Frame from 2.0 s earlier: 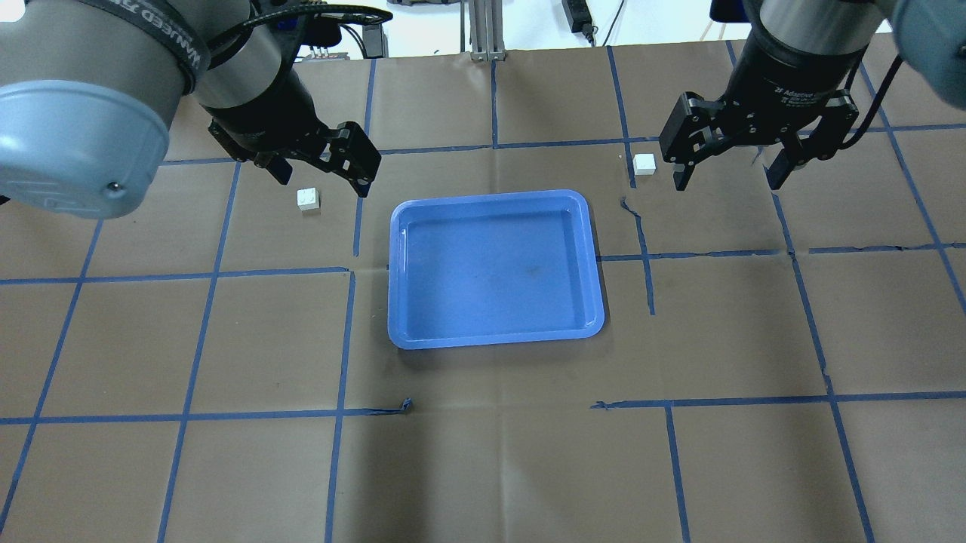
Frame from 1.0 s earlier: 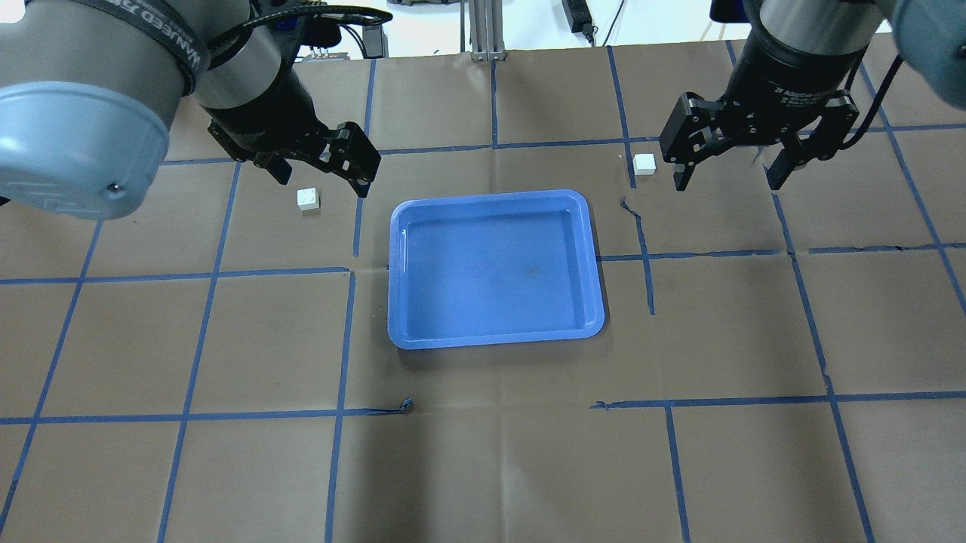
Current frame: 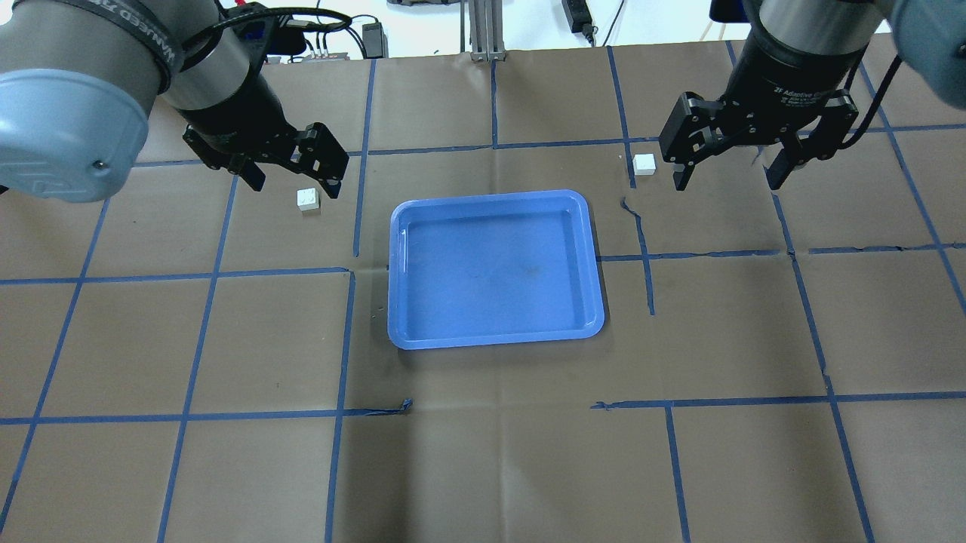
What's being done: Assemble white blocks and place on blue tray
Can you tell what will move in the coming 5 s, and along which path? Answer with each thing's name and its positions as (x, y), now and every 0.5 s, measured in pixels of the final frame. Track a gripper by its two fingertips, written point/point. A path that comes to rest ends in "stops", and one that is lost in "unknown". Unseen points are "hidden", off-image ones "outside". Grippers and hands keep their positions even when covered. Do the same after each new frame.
small white block: (308, 201) (308, 201) (308, 201) (308, 201) (307, 199) (305, 196) (315, 183) (409, 208) (459, 243) (472, 268) (475, 275)
robot's left gripper: (266, 185)/(335, 191) (248, 186)/(309, 184) (253, 185)/(306, 180) (271, 205)/(319, 198) (282, 204)/(322, 198) (294, 197)/(312, 195) (317, 184)/(335, 187) (401, 203)/(413, 216) (458, 241)/(461, 259) (467, 263)/(467, 281) (473, 272)/(475, 290)
robot's right gripper: (681, 184)/(766, 184) (681, 183)/(766, 182) (682, 177)/(766, 174) (684, 176)/(752, 147) (695, 178)/(728, 128) (716, 139)/(714, 85) (710, 124)/(700, 76) (686, 146)/(677, 104) (667, 167)/(659, 126) (654, 178)/(647, 137) (653, 182)/(646, 142)

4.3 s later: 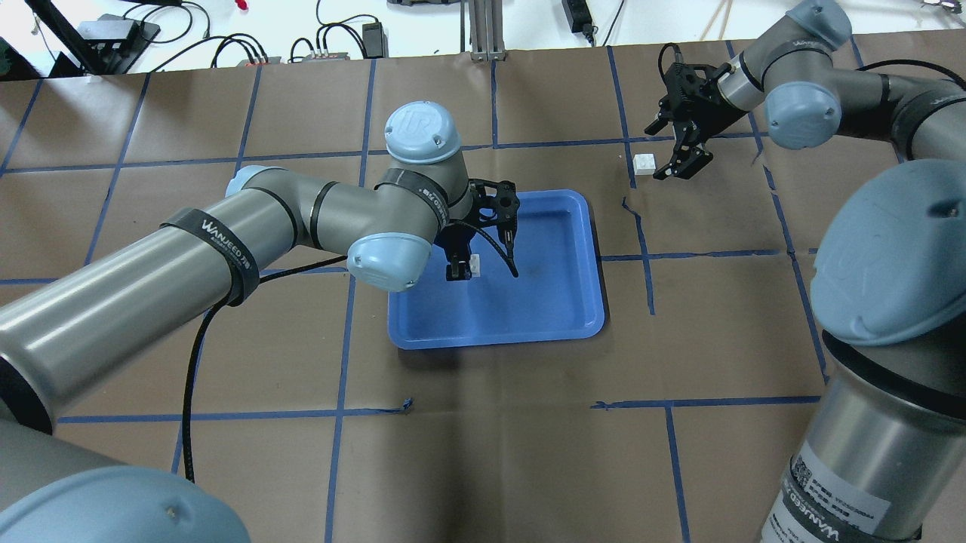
small white block: (471, 265) (474, 272) (478, 279) stops
small white block: (645, 164) (645, 164) (645, 164) (645, 161) (648, 149) (619, 168) (588, 195) (551, 237) (513, 279) (507, 281) (504, 281)
robot's left gripper: (465, 257)/(465, 275) (472, 270)/(474, 288) (474, 267)/(477, 293) (466, 229)/(473, 279) (404, 212)/(428, 266) (325, 186)/(380, 225) (289, 176)/(361, 193) (281, 177)/(357, 184) stops
robot's right gripper: (656, 175)/(649, 134) (653, 182)/(646, 142) (652, 181)/(645, 143) (646, 172)/(643, 155) (649, 159)/(647, 142) (629, 158)/(627, 140) (582, 209)/(580, 190) (531, 257)/(532, 238) (514, 287)/(515, 268) (508, 290)/(509, 271) (506, 289)/(508, 270)

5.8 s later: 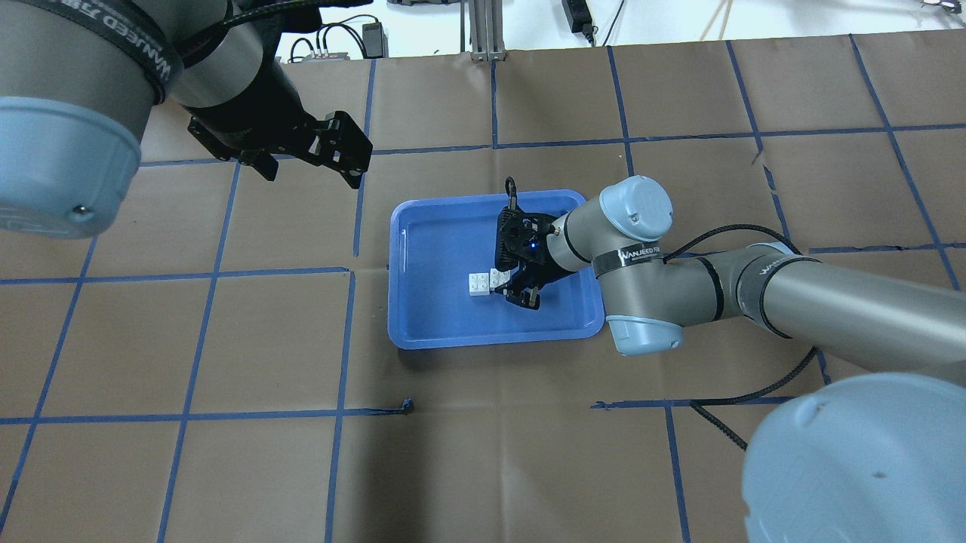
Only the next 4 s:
robot's right gripper: (500, 289)/(501, 270) (499, 291)/(500, 272) (499, 292)/(500, 273) (499, 292)/(500, 273) (499, 296)/(501, 269) (498, 298)/(502, 264) (501, 296)/(508, 247) (518, 274)/(529, 226) (572, 242)/(603, 201)

